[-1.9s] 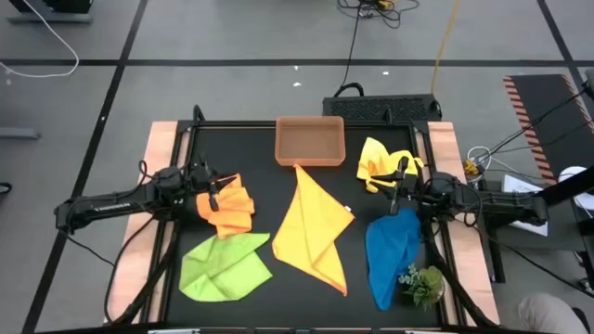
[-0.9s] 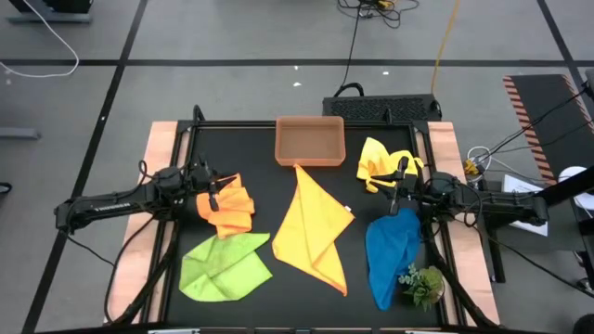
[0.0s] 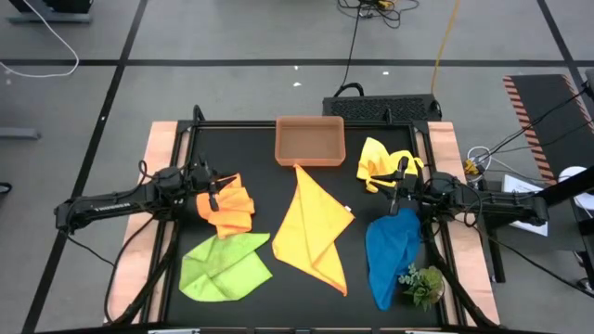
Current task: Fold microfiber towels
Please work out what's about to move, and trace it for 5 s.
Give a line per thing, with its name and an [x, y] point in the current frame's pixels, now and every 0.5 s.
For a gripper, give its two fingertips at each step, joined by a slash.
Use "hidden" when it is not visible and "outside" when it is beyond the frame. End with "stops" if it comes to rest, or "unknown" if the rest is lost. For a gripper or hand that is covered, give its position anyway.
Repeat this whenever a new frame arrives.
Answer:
right gripper: [369, 182]/[371, 177] [369, 182]/[371, 177] [369, 182]/[371, 177] [369, 182]/[371, 177] [369, 182]/[371, 177] [369, 182]/[371, 177] [369, 182]/[371, 177] [371, 180]/[372, 175] [372, 179]/[373, 174] [363, 192]/[364, 187] [357, 202]/[356, 196]

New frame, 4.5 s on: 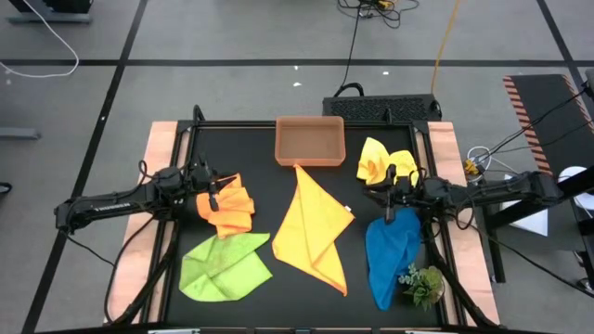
left gripper: [236, 178]/[235, 175] [236, 178]/[235, 175] [236, 178]/[235, 175] [236, 178]/[235, 175] [236, 178]/[235, 175] [236, 178]/[235, 175] [236, 176]/[235, 173] [241, 179]/[241, 176] [265, 186]/[263, 175] [291, 186]/[287, 168] [301, 184]/[302, 161]
right gripper: [363, 192]/[364, 187] [357, 202]/[356, 196] [354, 212]/[354, 198] [351, 219]/[349, 207] [348, 219]/[347, 209] [348, 217]/[348, 212] [348, 216]/[348, 214] [346, 216]/[346, 214] [344, 216]/[344, 213] [342, 214]/[342, 212] [344, 220]/[343, 218]

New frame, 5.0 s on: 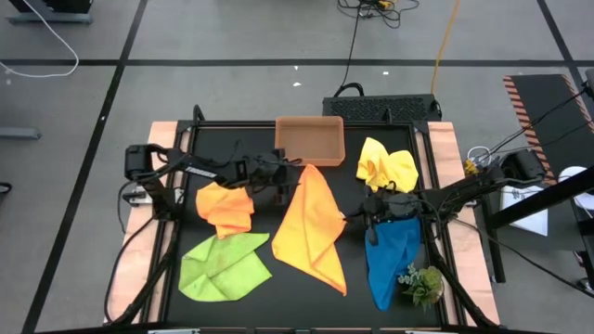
orange microfiber towel: [312, 229] [312, 229] [312, 229] [312, 229] [312, 229] [312, 229] [312, 229] [312, 229] [313, 233] [318, 245] [322, 266]
left gripper: [301, 184]/[302, 161] [309, 182]/[311, 161] [316, 181]/[316, 162] [315, 180]/[316, 163] [314, 178]/[315, 164] [314, 176]/[315, 166] [315, 174]/[316, 170] [315, 174]/[316, 171] [308, 188]/[309, 185] [293, 214]/[293, 211] [274, 243]/[274, 240]
right gripper: [344, 220]/[343, 218] [344, 220]/[343, 218] [344, 220]/[343, 218] [344, 220]/[343, 218] [344, 220]/[343, 218] [344, 220]/[343, 218] [344, 220]/[343, 218] [344, 220]/[343, 218] [347, 225]/[346, 223] [358, 245]/[357, 242] [374, 265]/[373, 262]

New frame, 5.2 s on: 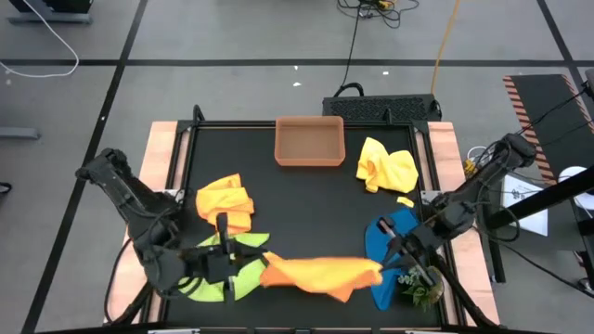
orange microfiber towel: [323, 275] [320, 253] [316, 231] [315, 242] [315, 248] stops
left gripper: [267, 252]/[267, 250] [273, 219]/[273, 217] [279, 186]/[279, 184] [277, 211]/[277, 208] [275, 237]/[275, 234] [274, 249]/[275, 246] [272, 256]/[273, 254] [270, 262]/[271, 258] [270, 266]/[272, 256] [278, 253]/[280, 241] [290, 234]/[295, 227]
right gripper: [381, 271]/[380, 268] [369, 229]/[369, 227] [358, 187]/[358, 186] [353, 217]/[353, 214] [351, 240]/[351, 237] [351, 257]/[351, 254] [352, 268]/[352, 265] [354, 276]/[354, 273] [354, 283]/[354, 279] [348, 266]/[348, 257] [345, 242]/[345, 232]

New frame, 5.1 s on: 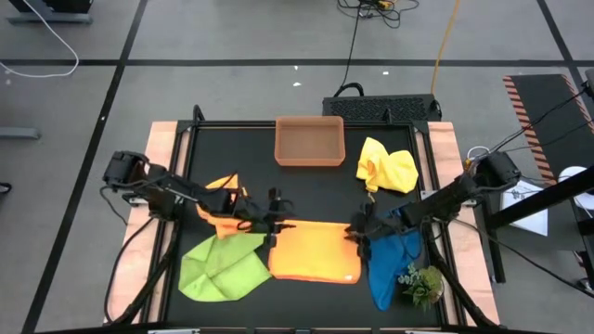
orange microfiber towel: [316, 251] [319, 248] [319, 248] [319, 248] [320, 246] [318, 244] [316, 241] [315, 240] [313, 239] [311, 238] [309, 236]
left gripper: [291, 232]/[297, 225] [297, 223]/[304, 220] [316, 224]/[318, 214] [328, 222]/[332, 212] [330, 225]/[334, 211] [333, 220]/[337, 205] [337, 215]/[340, 200] [338, 214]/[340, 199] [334, 213]/[335, 202] [331, 212]/[330, 205] [328, 210]/[326, 206]
right gripper: [344, 238]/[345, 229] [345, 231]/[345, 222] [354, 220]/[352, 203] [357, 224]/[356, 199] [357, 221]/[355, 199] [351, 216]/[348, 203] [344, 211]/[341, 208] [343, 210]/[341, 207] [344, 212]/[341, 208] [345, 215]/[341, 210] [347, 218]/[343, 211]

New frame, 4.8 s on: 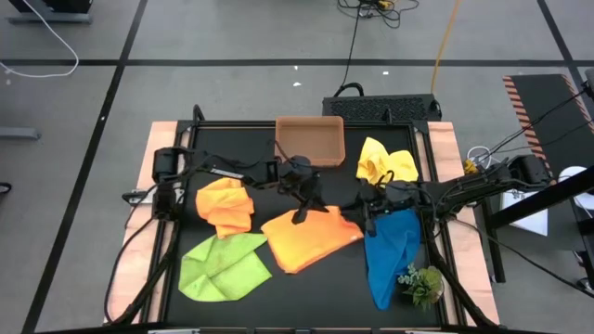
orange microfiber towel: [310, 237] [308, 233] [307, 230] [307, 227] [307, 225] [307, 224] [307, 222] [311, 220] [319, 213] [324, 207] [317, 209]
left gripper: [329, 212]/[327, 207] [328, 208]/[326, 203] [327, 204]/[325, 200] [327, 201]/[325, 197] [328, 199]/[326, 195] [328, 199]/[326, 195] [328, 197]/[326, 193] [327, 194]/[326, 190] [331, 184]/[329, 181] [331, 177]/[330, 174] [324, 179]/[323, 176]
right gripper: [345, 217]/[341, 211] [349, 220]/[347, 212] [353, 222]/[352, 213] [354, 221]/[352, 214] [355, 219]/[353, 215] [353, 218]/[352, 214] [352, 216]/[351, 213] [356, 213]/[355, 210] [364, 212]/[363, 209] [367, 208]/[366, 205] [351, 217]/[353, 209]

